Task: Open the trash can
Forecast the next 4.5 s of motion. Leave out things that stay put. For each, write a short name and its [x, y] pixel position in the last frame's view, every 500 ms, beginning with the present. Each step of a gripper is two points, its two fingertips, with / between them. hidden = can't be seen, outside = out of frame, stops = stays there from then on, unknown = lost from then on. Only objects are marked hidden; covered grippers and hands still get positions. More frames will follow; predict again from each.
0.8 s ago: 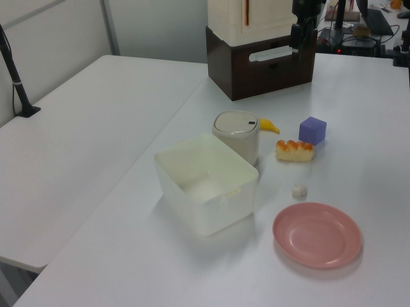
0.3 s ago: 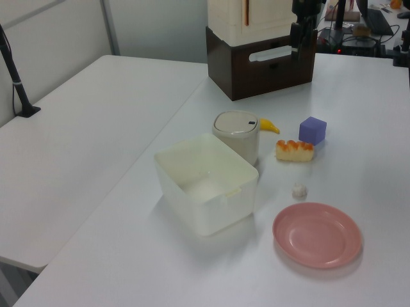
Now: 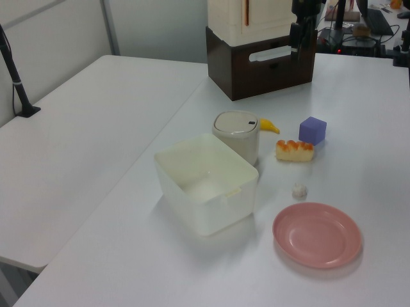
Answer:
gripper: [305, 48]/[295, 59] [305, 49]/[294, 60] [305, 49]/[294, 60] [303, 51]/[294, 62] [300, 56]/[295, 64] [280, 65]/[280, 66] [259, 84]/[259, 85] [250, 119]/[250, 119] [242, 124]/[242, 124] [261, 98]/[261, 99]

